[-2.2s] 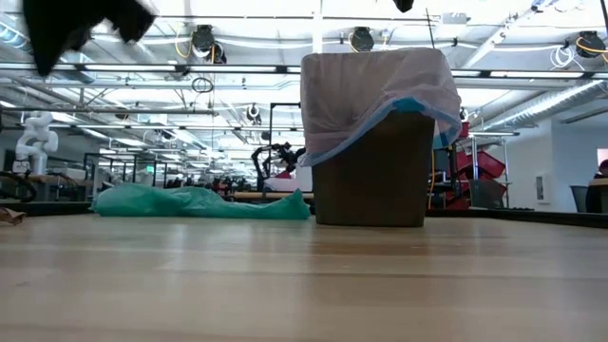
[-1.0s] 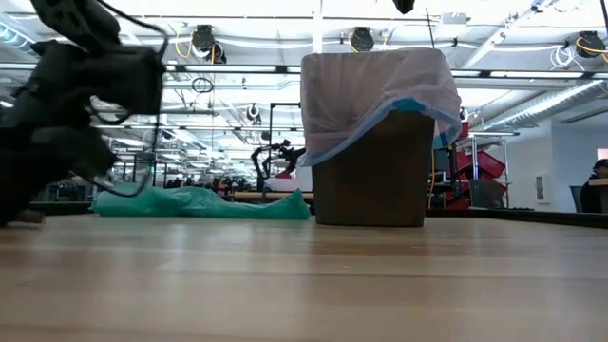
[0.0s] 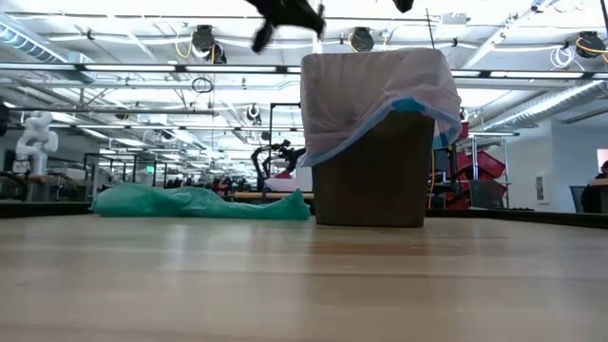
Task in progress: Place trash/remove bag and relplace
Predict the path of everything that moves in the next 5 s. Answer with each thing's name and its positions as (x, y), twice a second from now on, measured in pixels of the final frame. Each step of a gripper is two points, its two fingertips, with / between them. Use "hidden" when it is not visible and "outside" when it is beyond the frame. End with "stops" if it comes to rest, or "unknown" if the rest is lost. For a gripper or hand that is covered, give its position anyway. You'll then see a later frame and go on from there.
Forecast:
brown paper scrap: (321, 13) (366, 6) hidden hidden hidden hidden hidden hidden hidden hidden hidden
crumpled brown paper wad: hidden hidden hidden hidden hidden hidden hidden hidden (322, 5) (366, 15) (353, 43)
robot's left gripper: (327, 17)/(327, 17) (367, 8)/outside (268, 5)/outside (70, 37)/(50, 9) outside outside outside (213, 41)/(213, 40) outside (372, 21)/outside (354, 59)/(363, 36)

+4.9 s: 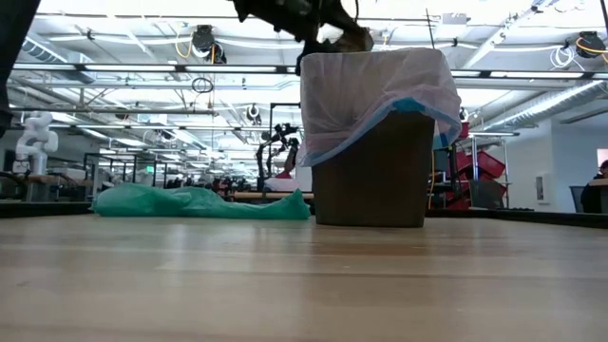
crumpled brown paper wad: (353, 43) hidden hidden (346, 24) hidden hidden hidden hidden hidden hidden hidden
dark trash bin: (371, 139) (372, 138) (360, 134) (354, 132) stops
white trash bag with blue drawstring: (374, 108) (375, 107) (364, 102) (359, 100) stops
robot's left gripper: (356, 51)/(365, 28) (361, 74)/(370, 51) (358, 75)/(366, 51) (345, 26)/(352, 7) (343, 18)/outside (346, 15)/outside (340, 10)/outside (268, 31)/(269, 31) (260, 39)/(260, 39) (261, 36)/(261, 36) (263, 30)/(263, 30)
robot's right gripper: outside outside outside outside outside (352, 19)/(352, 20) outside outside outside outside (463, 96)/(463, 96)

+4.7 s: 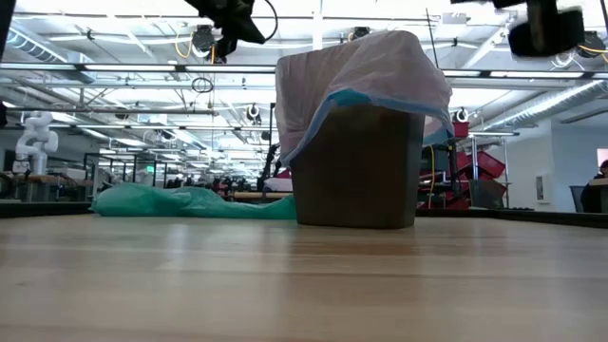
white trash bag with blue drawstring: (359, 100) (359, 100) (359, 100) (359, 100) (358, 99) (354, 94) (348, 86) (342, 77) (336, 72) (330, 68) (329, 66)
robot's left gripper: (262, 32)/(262, 32) (262, 27)/(262, 27) (262, 27)/(262, 27) (261, 27)/(261, 27) (261, 28)/(261, 28) (261, 28)/(261, 28) (256, 35)/(256, 35) outside outside outside outside
robot's right gripper: (454, 8)/(454, 8) (465, 110)/(466, 114) (462, 103)/(470, 129) (443, 97)/(452, 121) (434, 124)/(443, 146) (418, 26)/(418, 27) outside outside outside outside outside

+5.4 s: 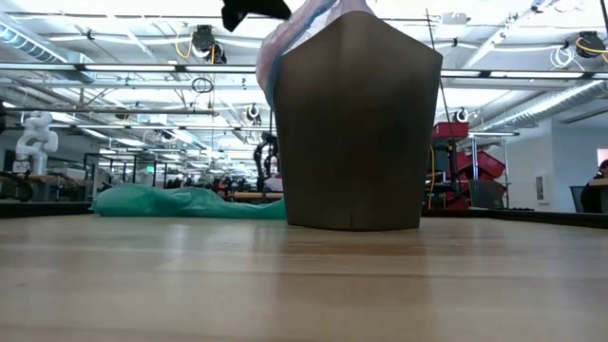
dark trash bin: (355, 125) (355, 125) (355, 126) (349, 129) (335, 130) (335, 130) (335, 130) (327, 129) (313, 126) stops
white trash bag with blue drawstring: (329, 66) (329, 66) (329, 65) (329, 63) (329, 54) (324, 49) (318, 46) (311, 45) (301, 44) stops
robot's left gripper: (293, 6)/(293, 6) (296, 24)/(297, 23) (298, 27)/(310, 12) (287, 47)/(295, 41) outside outside outside outside outside outside outside
robot's right gripper: outside outside outside outside outside (357, 28)/(366, 42) (352, 92)/(363, 106) (360, 94)/(371, 111) (337, 80)/(337, 81) (345, 39)/(345, 40) (345, 76)/(353, 96)

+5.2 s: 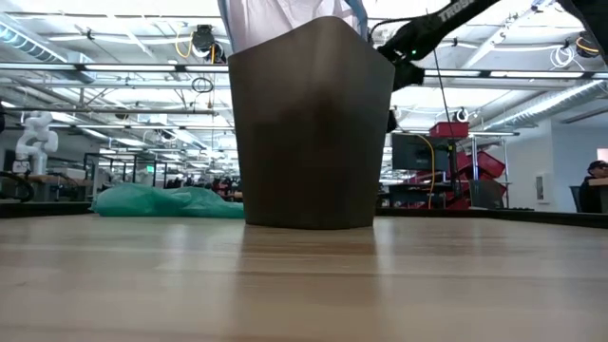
dark trash bin: (310, 125) (296, 122) (286, 120) stops
white trash bag with blue drawstring: (296, 43) (288, 37) (281, 32) stops
robot's right gripper: (332, 85)/(339, 104) (312, 48)/(312, 48) outside (331, 10)/(331, 10) outside (381, 6)/(388, 23) (356, 11)/(358, 34) outside outside outside outside

